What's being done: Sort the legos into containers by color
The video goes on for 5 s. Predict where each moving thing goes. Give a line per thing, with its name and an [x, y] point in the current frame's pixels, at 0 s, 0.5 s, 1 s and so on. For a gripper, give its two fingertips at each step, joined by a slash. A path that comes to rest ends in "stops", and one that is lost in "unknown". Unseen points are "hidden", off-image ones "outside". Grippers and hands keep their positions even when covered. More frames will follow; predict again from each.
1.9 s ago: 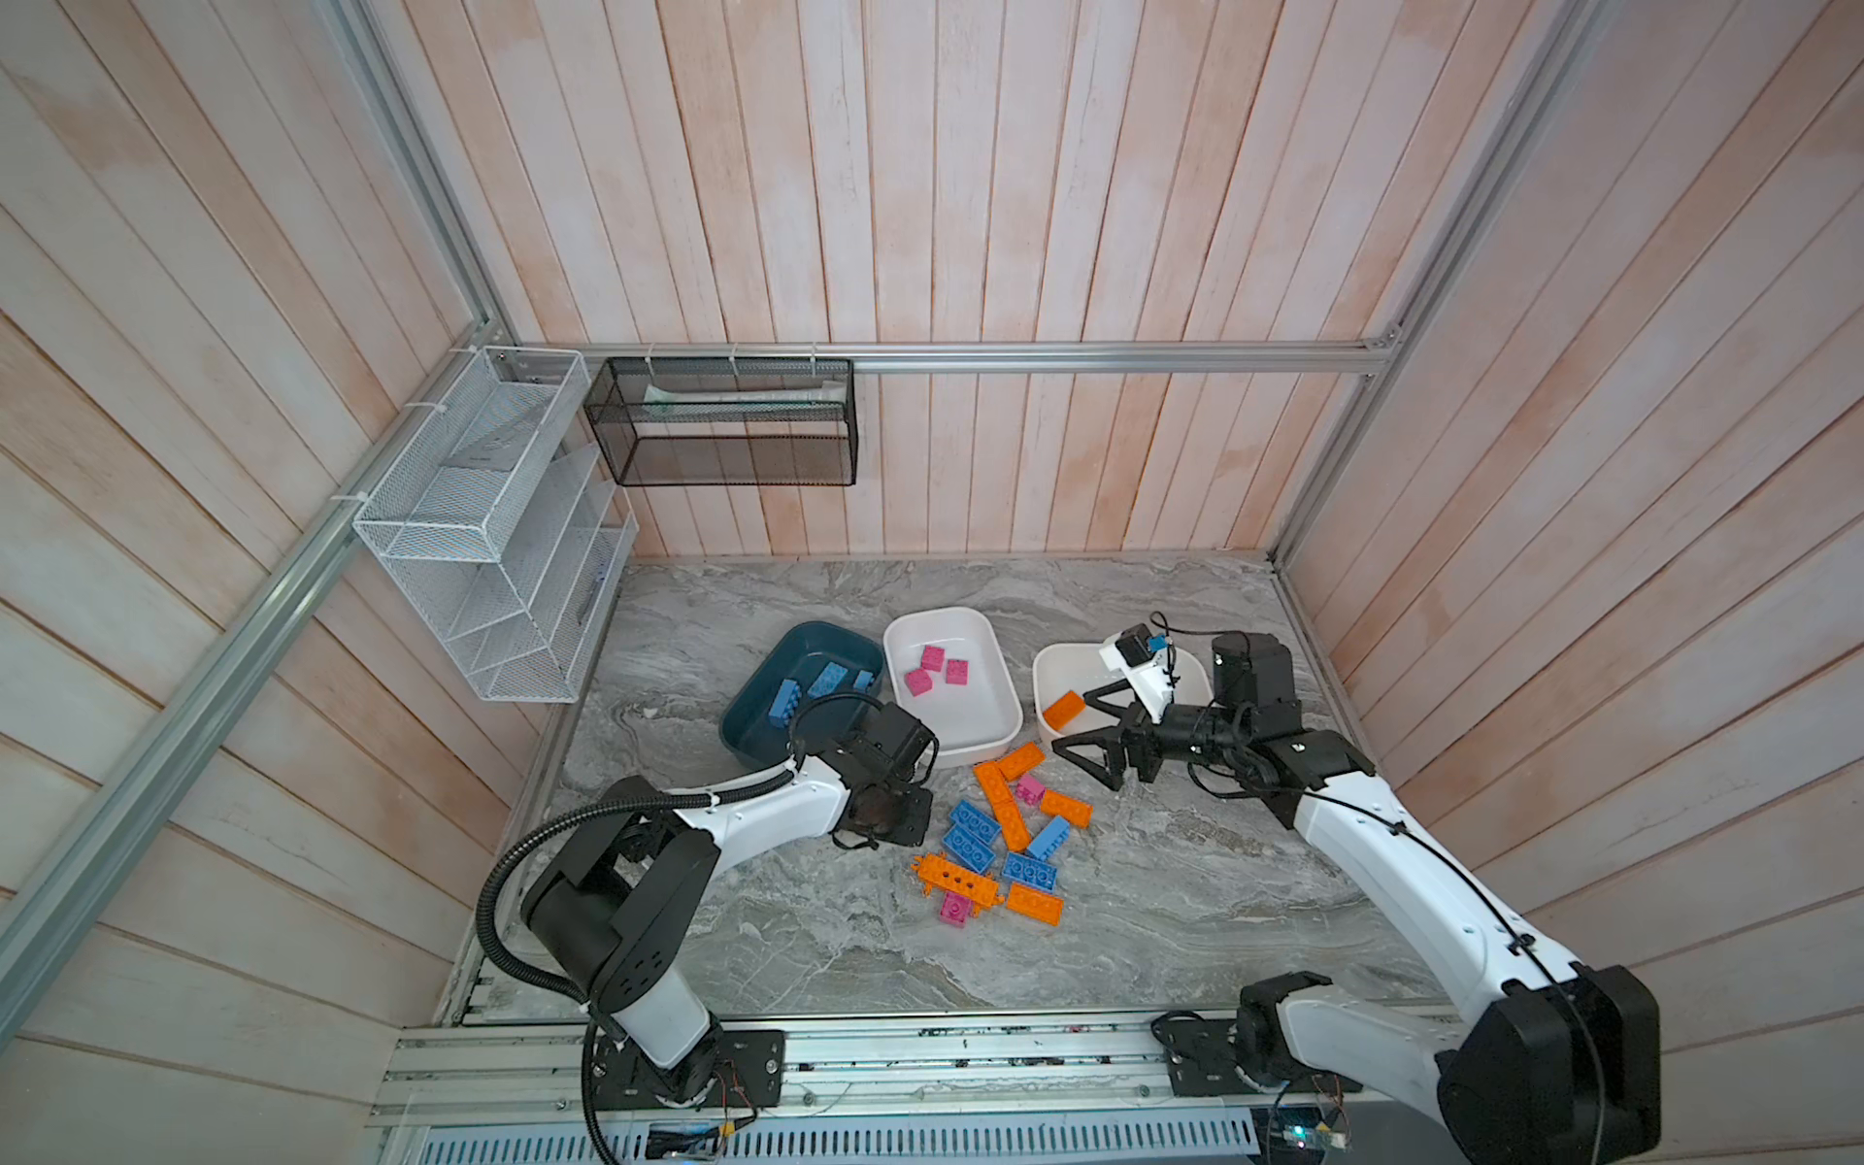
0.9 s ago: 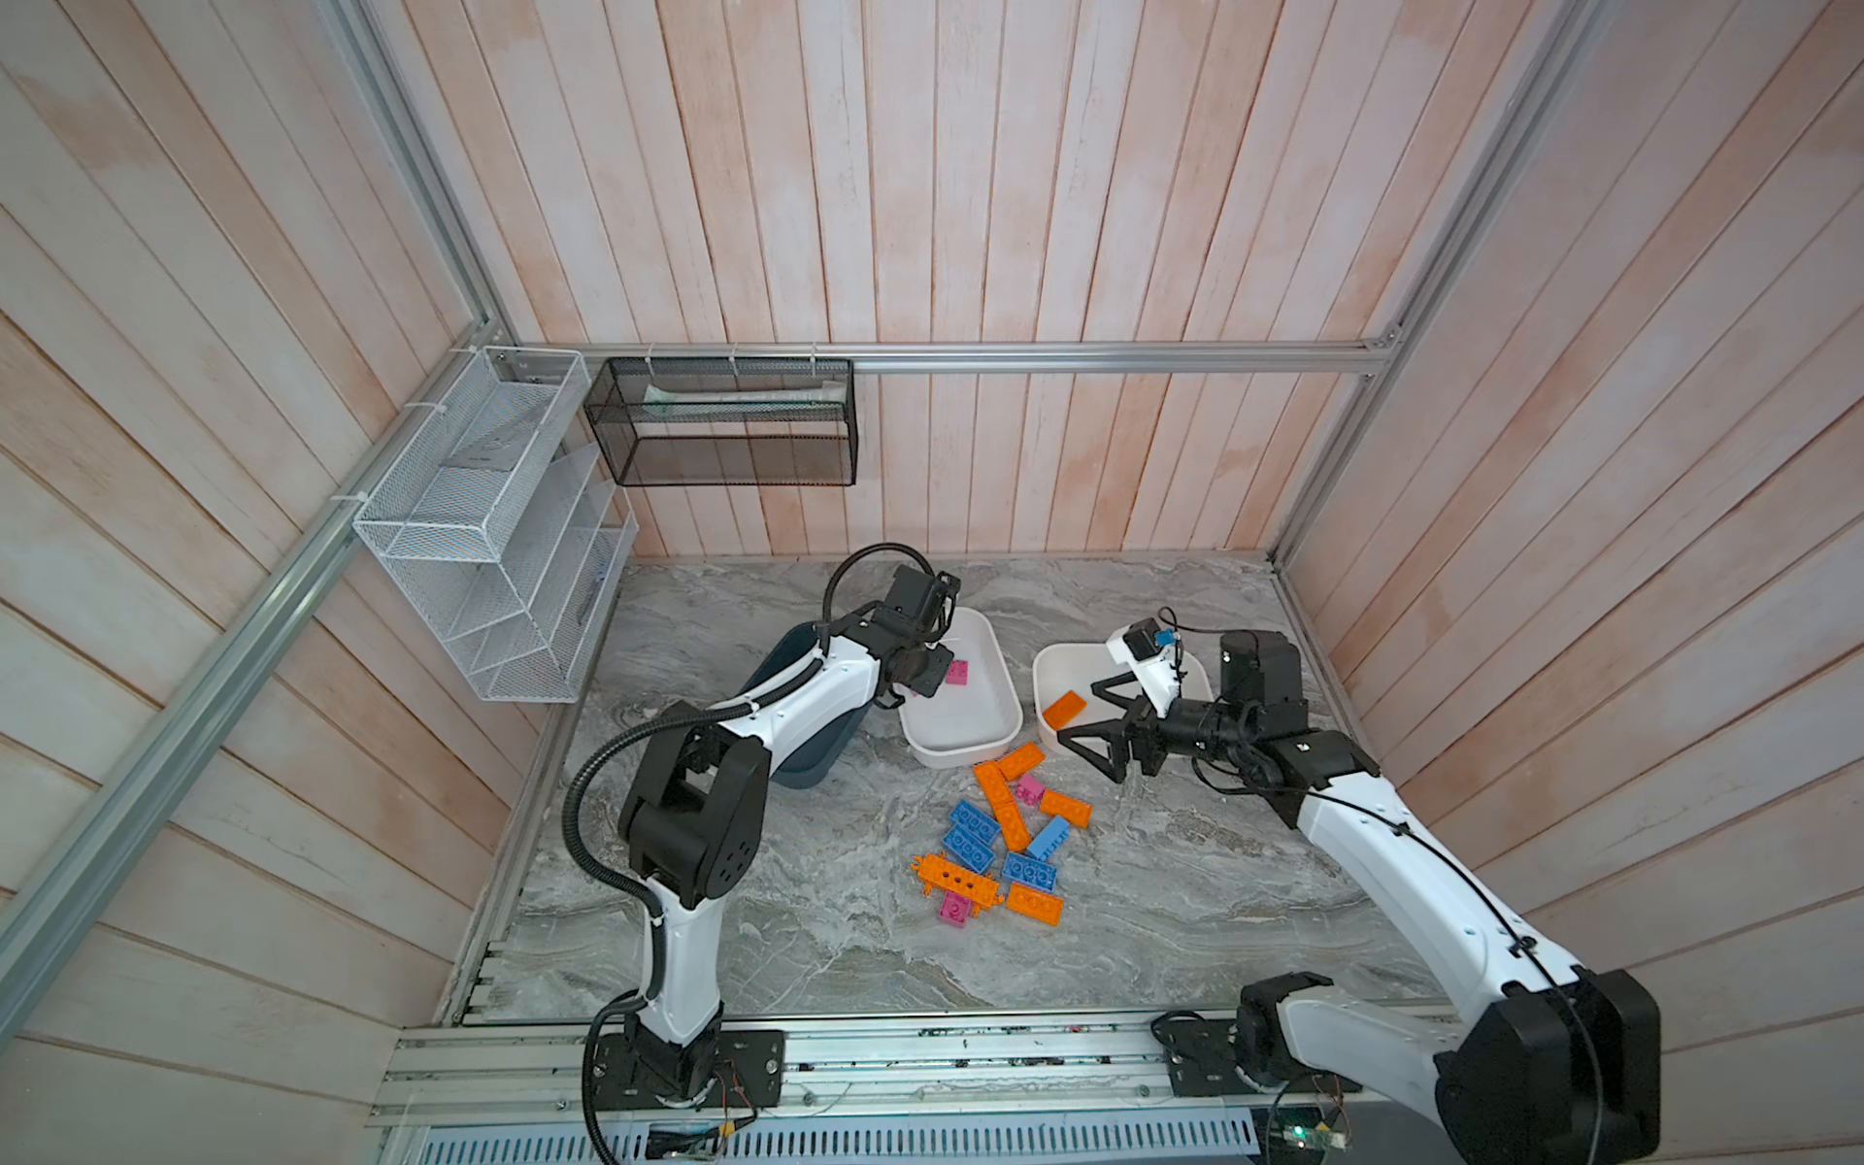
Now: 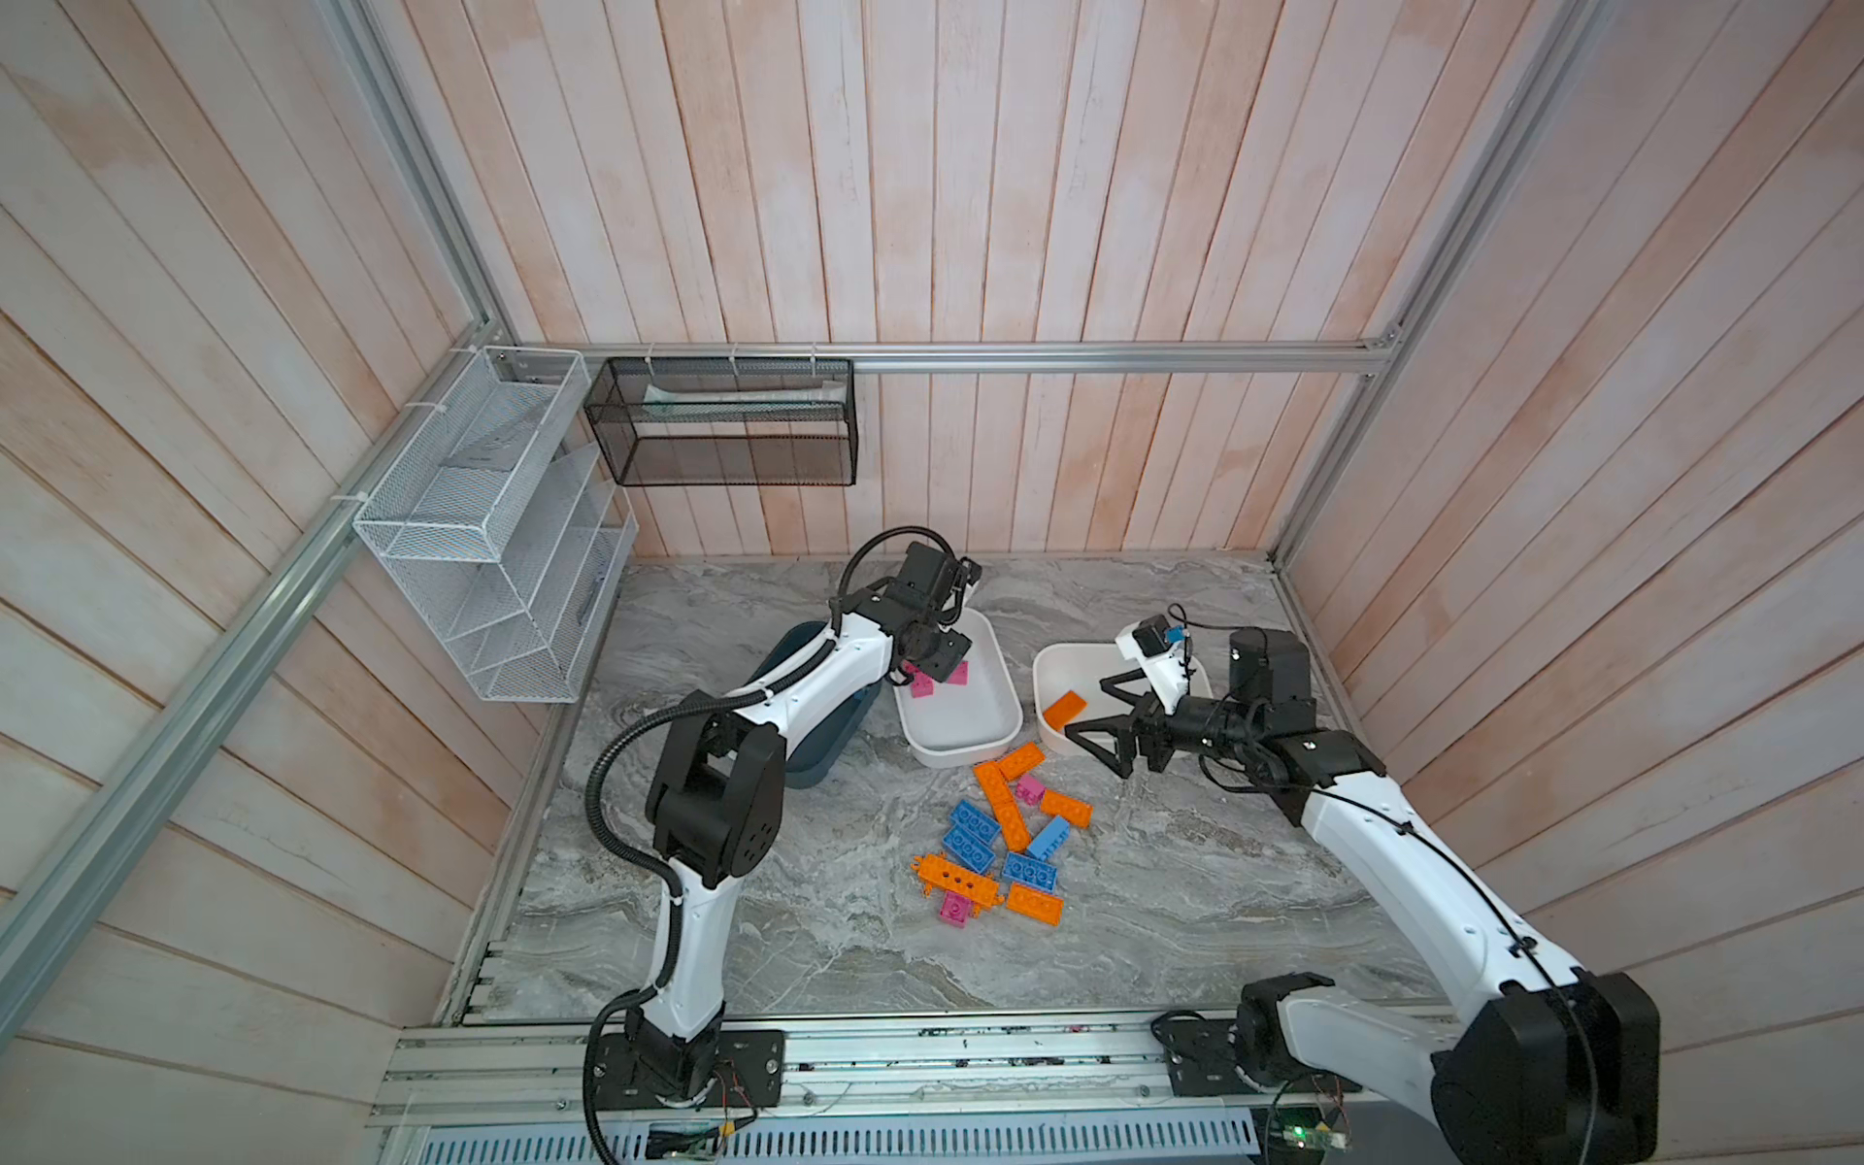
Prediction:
long orange brick: [955, 880] [955, 880] [955, 880] [956, 880] [966, 883] [965, 887] [945, 894] [929, 897] [935, 891] [938, 885] [967, 801]
robot's left gripper: [918, 628]/[954, 654] [923, 773]/[948, 818] [927, 855]/[931, 907] [937, 847]/[939, 892] [952, 857]/[951, 900] [957, 867]/[954, 898] [938, 875]/[936, 902] [912, 878]/[911, 911] [928, 870]/[927, 912] [936, 875]/[936, 901] [947, 821]/[950, 847]

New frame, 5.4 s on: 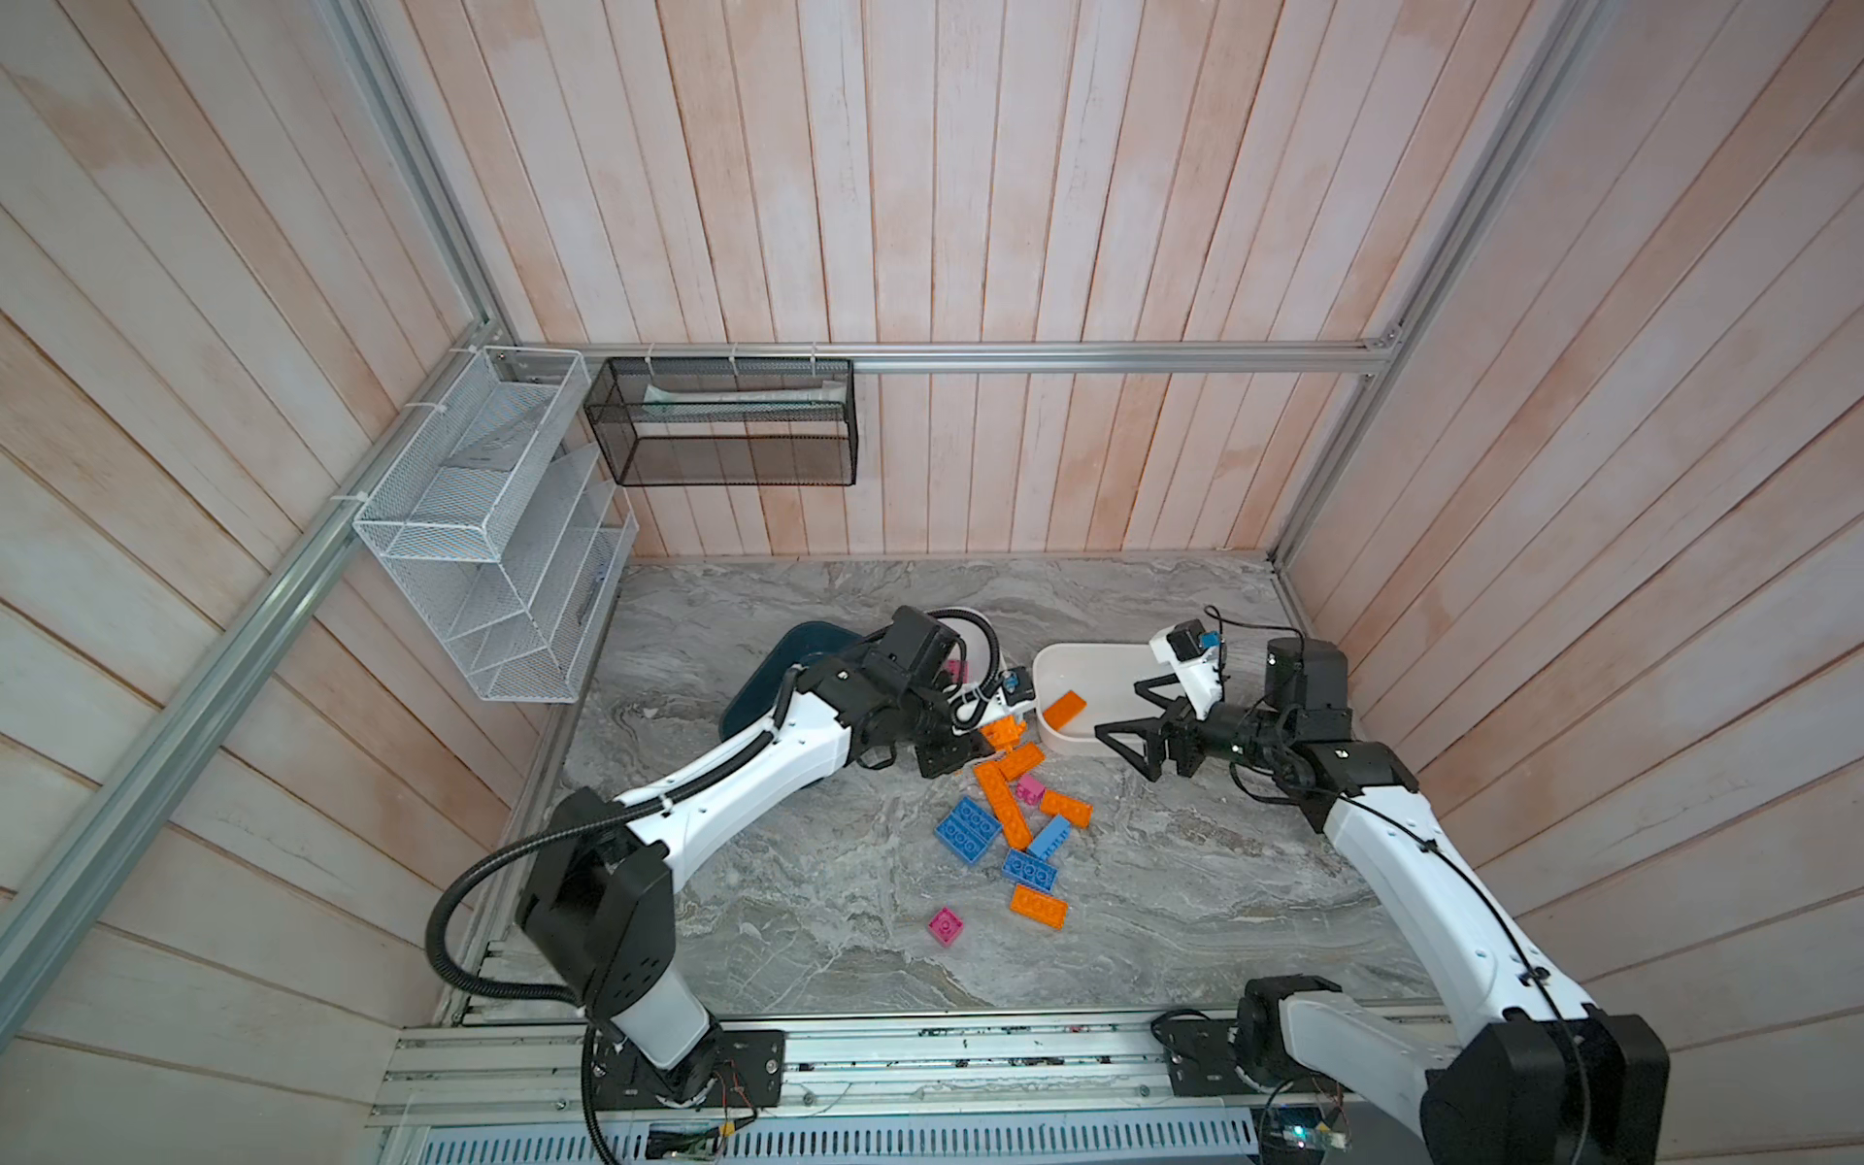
long orange brick: [990, 734] [1033, 713] [1075, 692] stops
robot's left gripper: [983, 728]/[990, 751] [1073, 654]/[1081, 674] [1096, 660]/[1105, 688] [1067, 650]/[1084, 699] [969, 806]/[973, 866] [949, 885]/[936, 944] [967, 908]/[951, 958] [958, 917]/[948, 948] [948, 916]/[942, 941] [959, 749]/[964, 772] [959, 664]/[968, 682]
robot's right gripper: [1098, 729]/[1136, 690] [1124, 712]/[1167, 675] [1140, 699]/[1187, 664] [1140, 709]/[1187, 671] [1120, 730]/[1160, 687] [1111, 738]/[1149, 696] [1107, 743]/[1144, 705] [1106, 749]/[1143, 711] [1106, 749]/[1143, 711] [1110, 730]/[1148, 692] [1110, 724]/[1148, 688]

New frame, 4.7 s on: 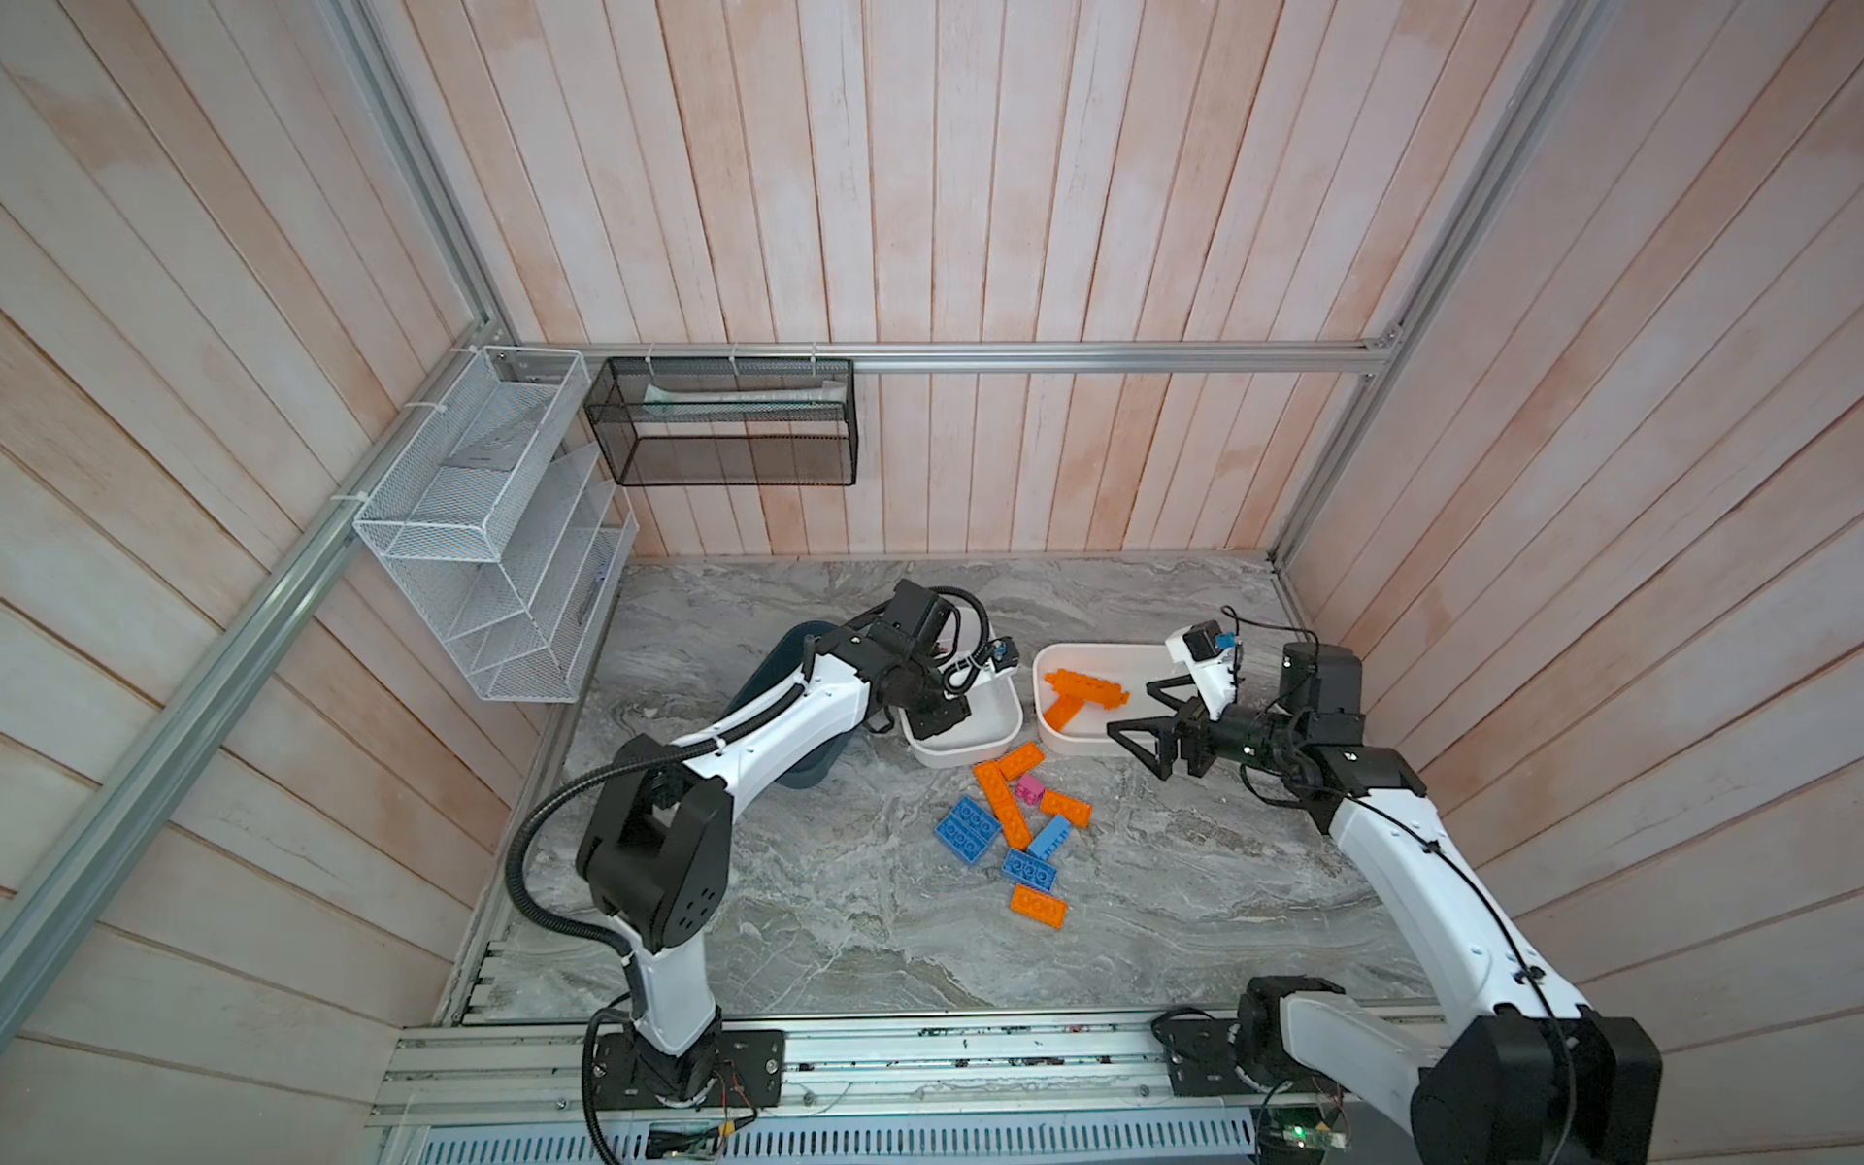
robot's left gripper: [958, 692]/[966, 713] [953, 659]/[963, 677] [941, 619]/[972, 659] [883, 651]/[939, 682] [858, 724]/[914, 735] [846, 734]/[903, 740] [840, 739]/[898, 744] [837, 740]/[896, 745] [832, 742]/[892, 746] [762, 740]/[826, 727] [740, 758]/[804, 736]
robot's right gripper: [1110, 727]/[1148, 690] [1110, 724]/[1149, 688] [1109, 725]/[1146, 691] [1056, 760]/[1087, 715] [1005, 815]/[1039, 767] [998, 850]/[1022, 804] [990, 847]/[1006, 808] [972, 835]/[986, 800] [963, 823]/[971, 803] [885, 737]/[894, 719] [808, 690]/[818, 675]

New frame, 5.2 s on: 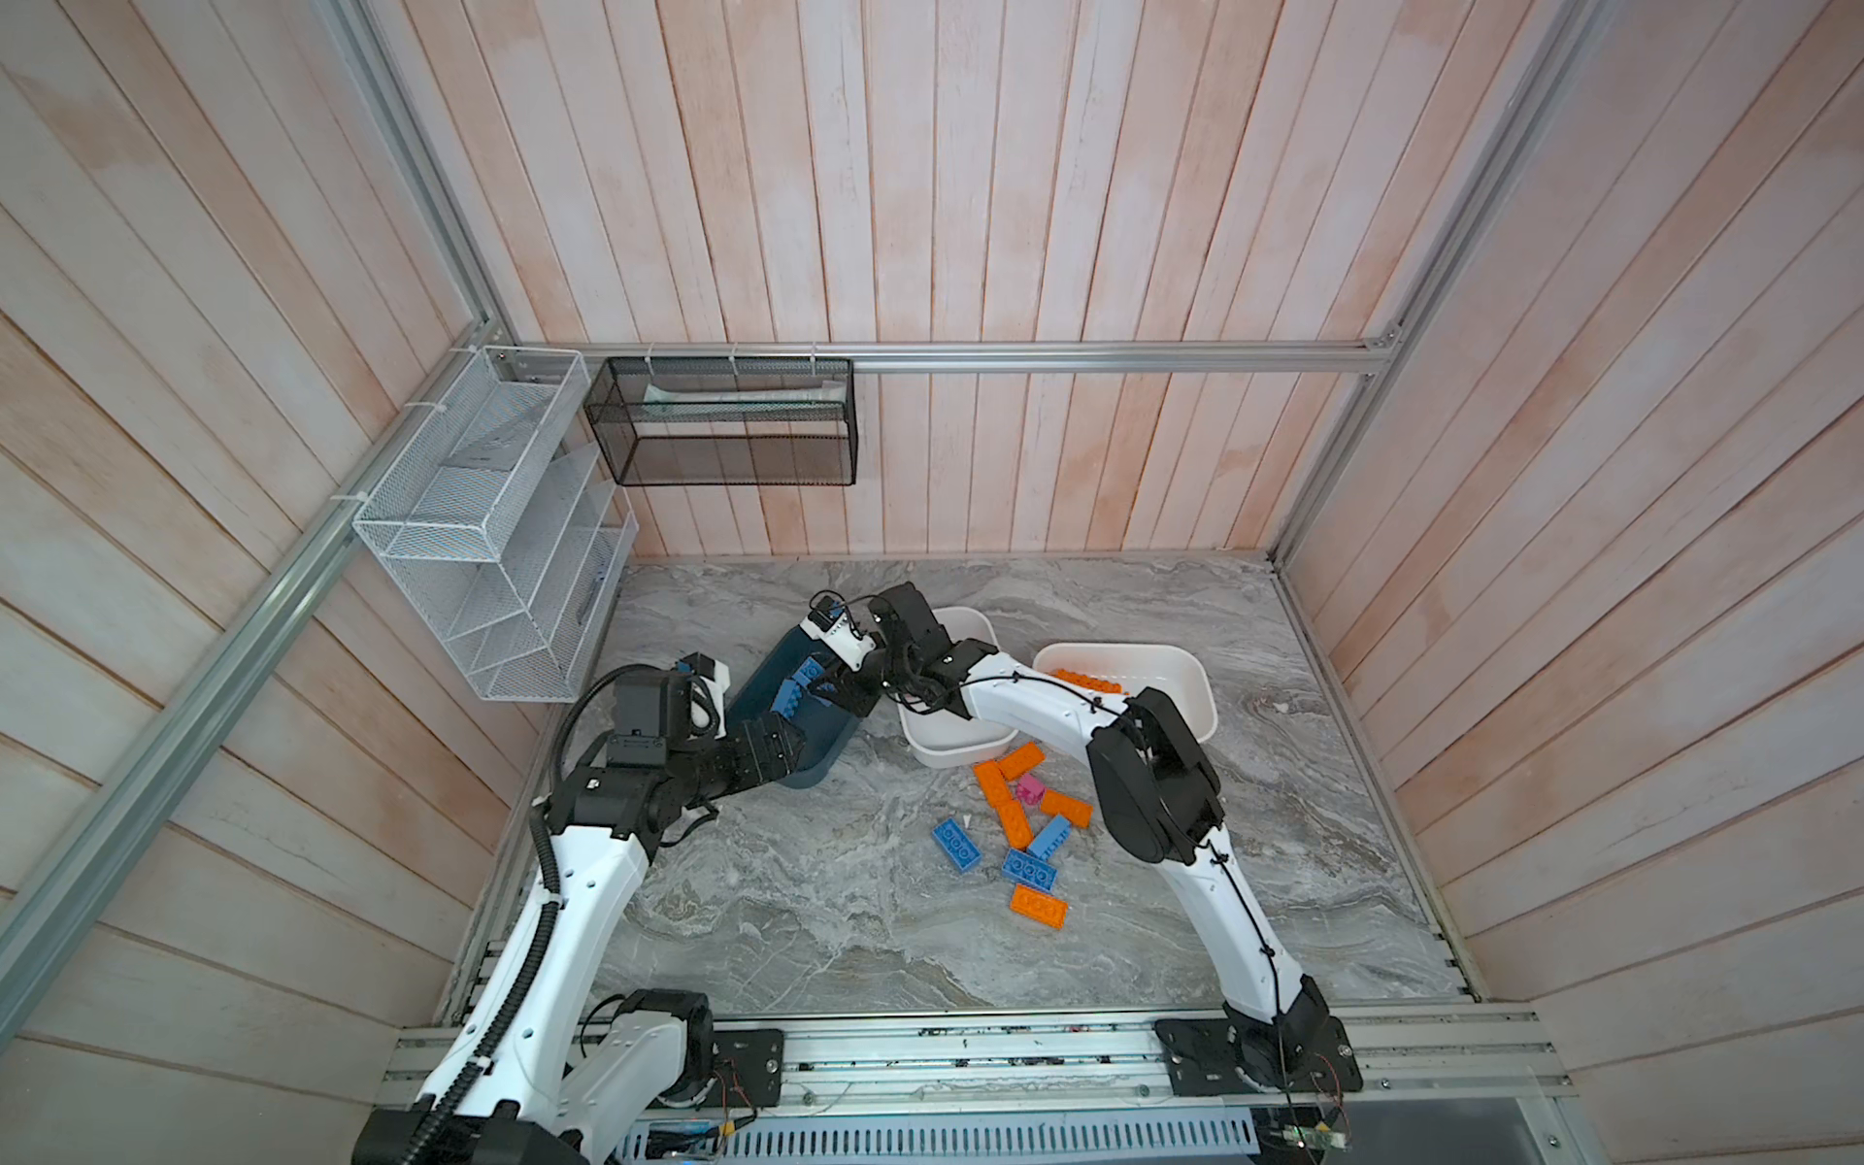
blue brick: [955, 845] [955, 845] [955, 845] hidden hidden hidden [856, 664] hidden hidden [836, 702] [836, 702]
robot's right gripper: [807, 689]/[818, 674] [819, 690]/[839, 663] [907, 754]/[936, 714] [944, 845]/[979, 808] [947, 851]/[967, 829] [960, 832]/[975, 816] [872, 689]/[886, 675] [812, 684]/[824, 670] [807, 693]/[831, 665] [918, 721]/[950, 696] [976, 796]/[1012, 779]

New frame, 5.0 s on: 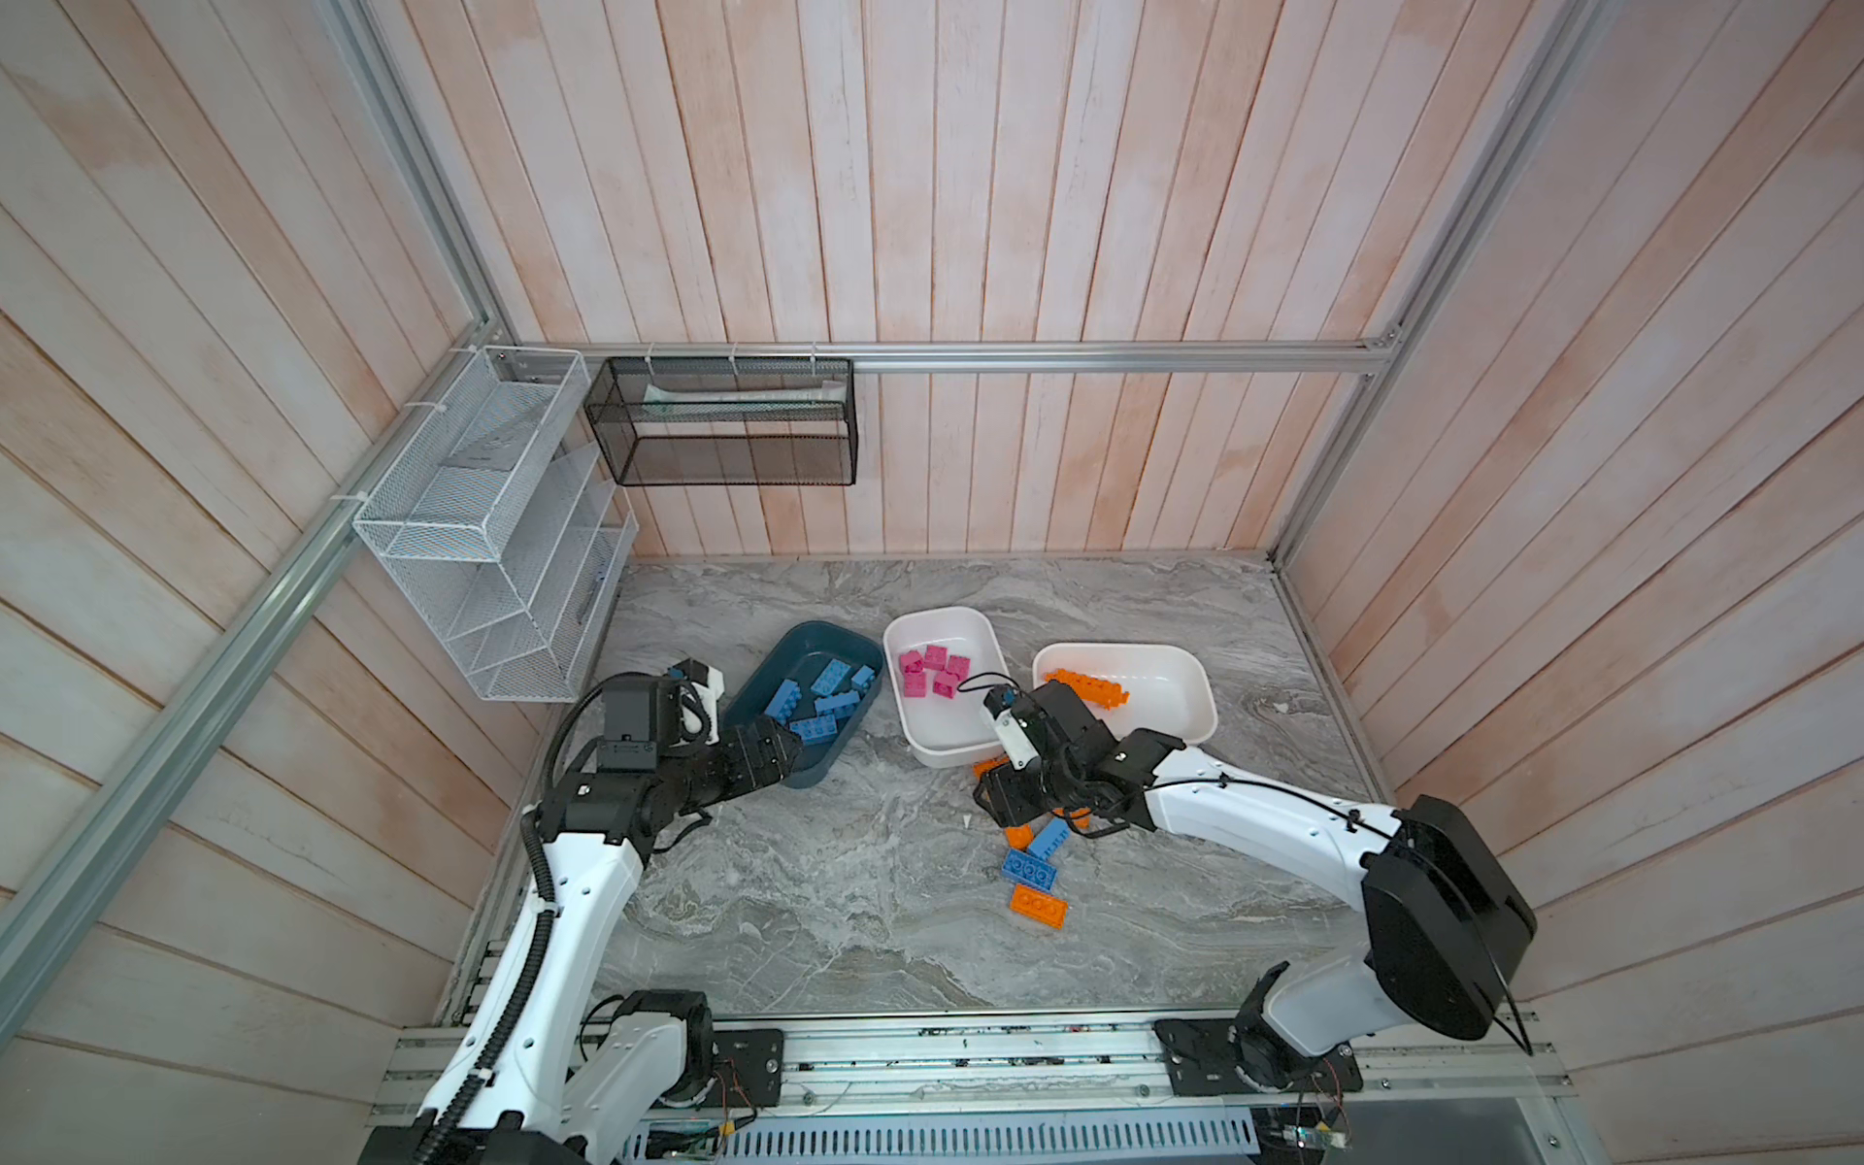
orange brick: [993, 786] [993, 786] [993, 786] [993, 786] [1017, 773] [1084, 711] [1099, 708] [1089, 726] [1086, 731] [1086, 731] hidden
robot's left gripper: [736, 768]/[799, 744] [736, 770]/[799, 745] [736, 770]/[799, 746] [736, 770]/[800, 746] [738, 773]/[801, 749] [760, 763]/[816, 740] stops
robot's right gripper: [976, 796]/[1011, 779] [976, 797]/[1010, 783] [977, 798]/[1010, 784] [981, 791]/[1004, 780] [993, 784]/[1011, 775] [1066, 729]/[1086, 722] [1087, 703]/[1101, 693] [1079, 732]/[1097, 711] [1046, 763]/[1062, 723] [1021, 798]/[1027, 755] [1012, 786]/[1016, 745]

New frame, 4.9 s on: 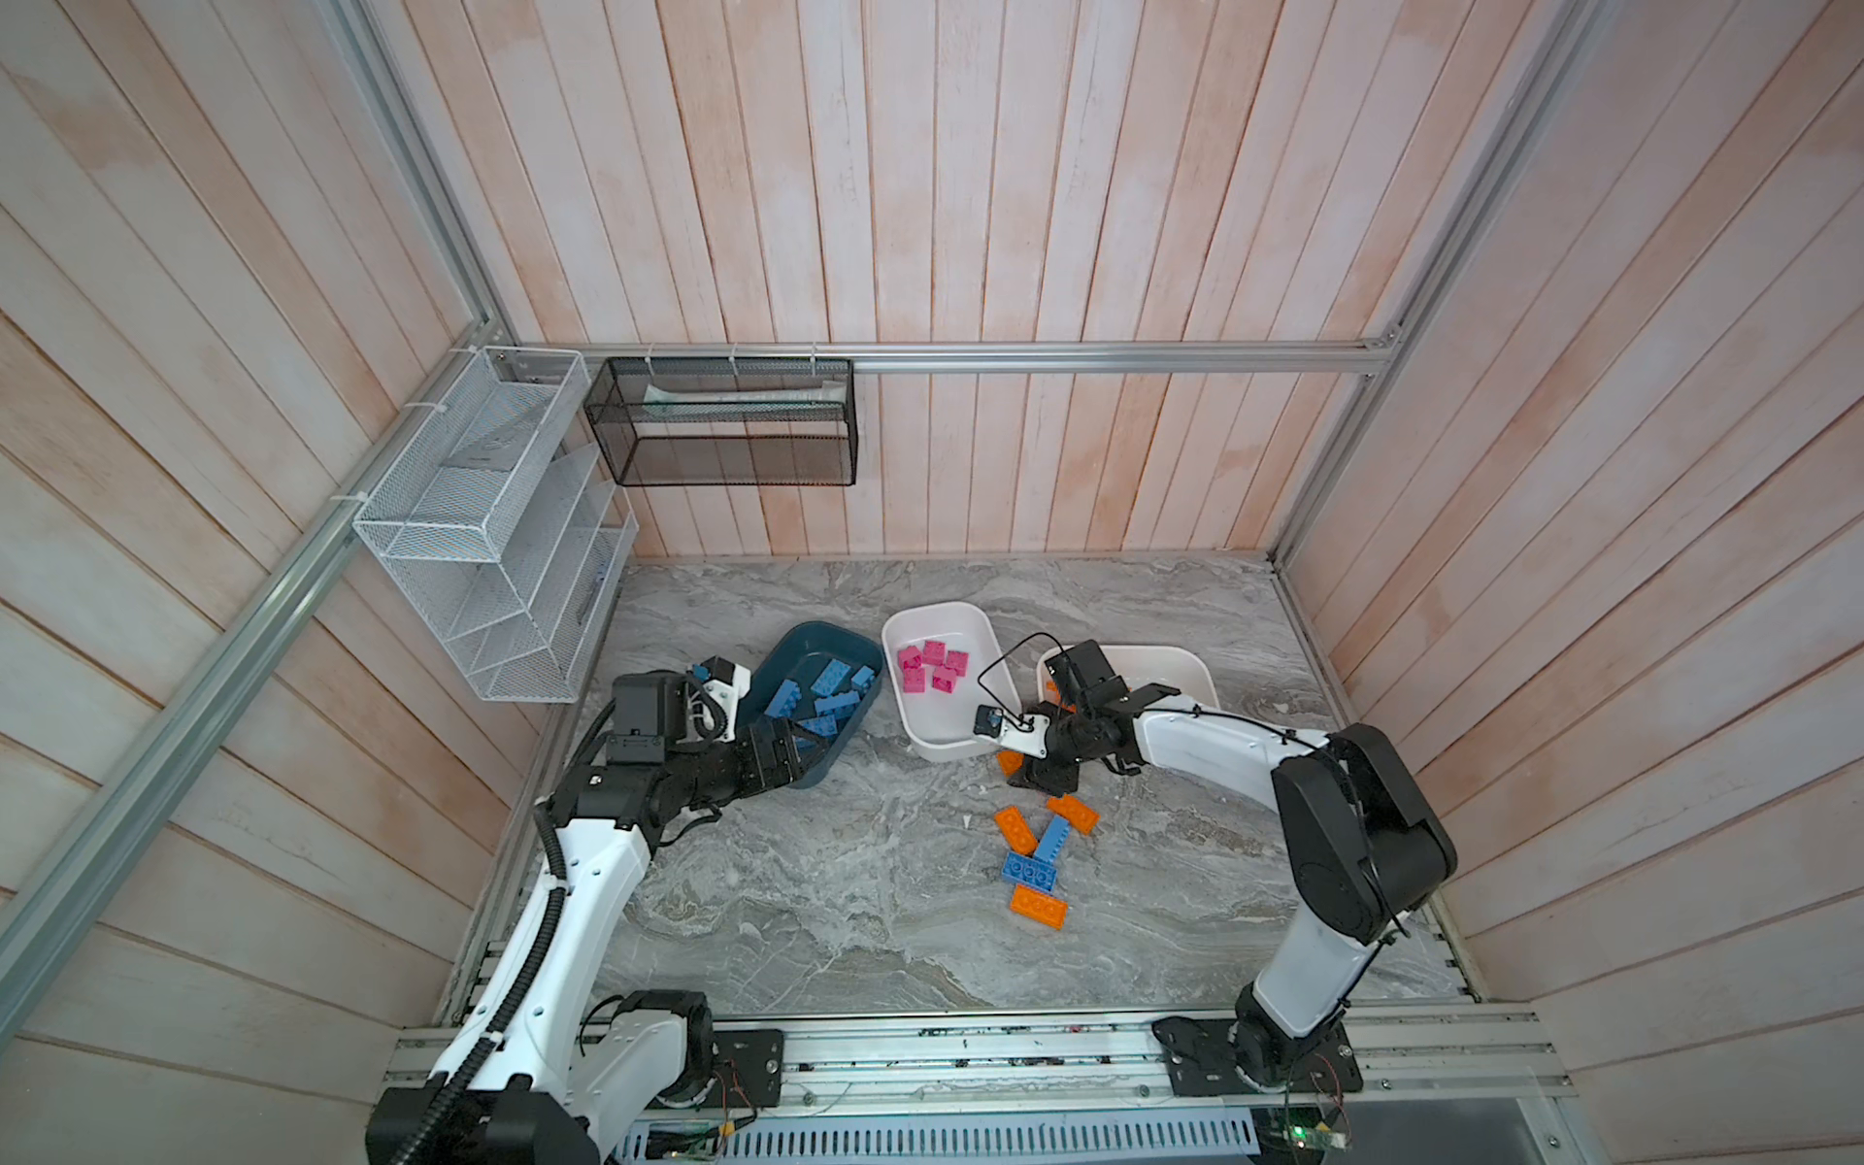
orange brick: [1019, 757] [1019, 762] [1018, 775] [1013, 801] [1013, 801] [1007, 794] [1002, 788] [1032, 751] [1079, 700] stops
robot's left gripper: [770, 765]/[825, 745] [770, 768]/[825, 749] [770, 768]/[826, 749] [771, 769]/[826, 751] [771, 770]/[826, 751] [771, 772]/[826, 753] [771, 773]/[826, 754] [782, 759]/[832, 739] [810, 727]/[852, 708] stops
robot's right gripper: [1011, 783]/[1016, 742] [1013, 790]/[1017, 750] [1014, 801]/[1018, 763] [1010, 839]/[1013, 800] [1023, 821]/[1025, 777] [1010, 810]/[1010, 767] [1006, 813]/[1006, 789] [1010, 767]/[1013, 747] [1102, 715]/[1111, 697] [1097, 720]/[1112, 690] [1040, 754]/[1061, 718]

